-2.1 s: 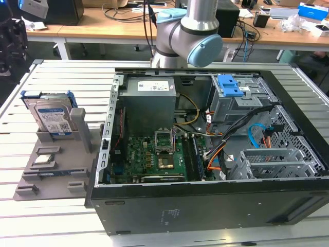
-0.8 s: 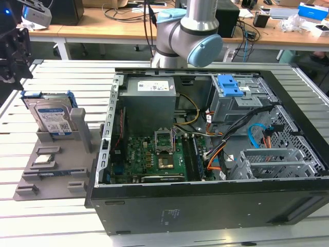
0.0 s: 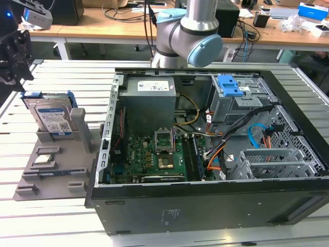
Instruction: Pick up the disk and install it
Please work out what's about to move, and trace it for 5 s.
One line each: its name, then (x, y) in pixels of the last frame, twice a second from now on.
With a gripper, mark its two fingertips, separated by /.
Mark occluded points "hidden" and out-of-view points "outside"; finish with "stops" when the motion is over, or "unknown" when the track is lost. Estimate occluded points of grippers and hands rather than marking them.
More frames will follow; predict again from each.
black two-finger gripper: (20, 92)/(29, 80) (21, 94)/(30, 82) (22, 96)/(31, 84) (25, 99)/(33, 87) (28, 101)/(36, 89) (32, 103)/(40, 92) (36, 106)/(44, 94) (41, 110)/(48, 98) (43, 112)/(50, 100) stops

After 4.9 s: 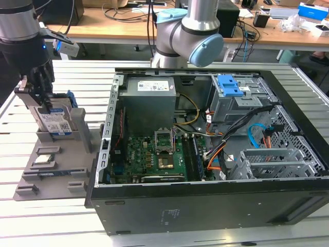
hard disk in blue caddy: (53, 115) (53, 115) (53, 115) (53, 115) (52, 113) (51, 110) (50, 108) (49, 105) (47, 100) (46, 97) (45, 93)
black two-finger gripper: (44, 114)/(51, 102) (44, 113)/(50, 104) (45, 113)/(49, 105) (45, 113)/(49, 105) (43, 110)/(48, 102) (42, 108)/(47, 100) (41, 105)/(46, 97) (40, 101)/(45, 93) (38, 96)/(43, 88) (37, 92)/(42, 84) (35, 88)/(40, 80)

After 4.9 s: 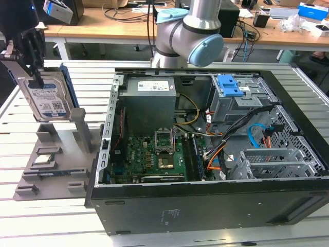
hard disk in blue caddy: (45, 94) (44, 91) (43, 88) (42, 83) (40, 77) (38, 70) (37, 65) (35, 60) (34, 56) (33, 51) (31, 45)
black two-finger gripper: (35, 89)/(41, 81) (35, 86)/(40, 79) (33, 82)/(39, 75) (32, 77)/(37, 69) (29, 70)/(35, 62) (27, 62)/(32, 55) (25, 57)/(31, 49) (23, 51)/(29, 44) (21, 46)/(27, 39) (20, 41)/(26, 33) (18, 35)/(24, 27)

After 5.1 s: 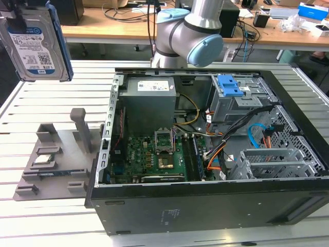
hard disk in blue caddy: (31, 44) (29, 38) (27, 32) (26, 27) (28, 24) (30, 21) (32, 18) (34, 15) (45, 14) (59, 14) (73, 14)
black two-finger gripper: (17, 33)/(24, 26) (15, 26)/(21, 19) (13, 20)/(20, 13) (11, 14)/(18, 7) outside outside outside outside outside outside outside

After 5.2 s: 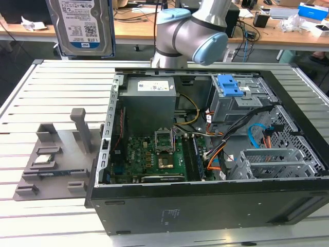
hard disk in blue caddy: (79, 14) (89, 14) (99, 14) (109, 14) (119, 14) (129, 14) (138, 14) (145, 14) (151, 15) (151, 16) (151, 18)

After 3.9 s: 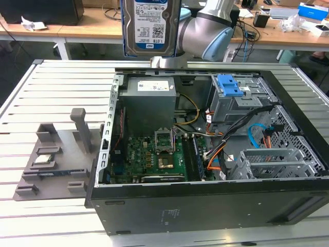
hard disk in blue caddy: (151, 14) (151, 16) (151, 17) (151, 19) (151, 20) (151, 22) (151, 23) (152, 24) (152, 26) (152, 28) (152, 30)
black two-finger gripper: outside outside outside outside (147, 7)/(147, 1) (147, 7)/(147, 1) (147, 8)/(147, 2) (147, 10)/(147, 3) (147, 12)/(147, 5) (147, 13)/(147, 6) (147, 15)/(147, 7)

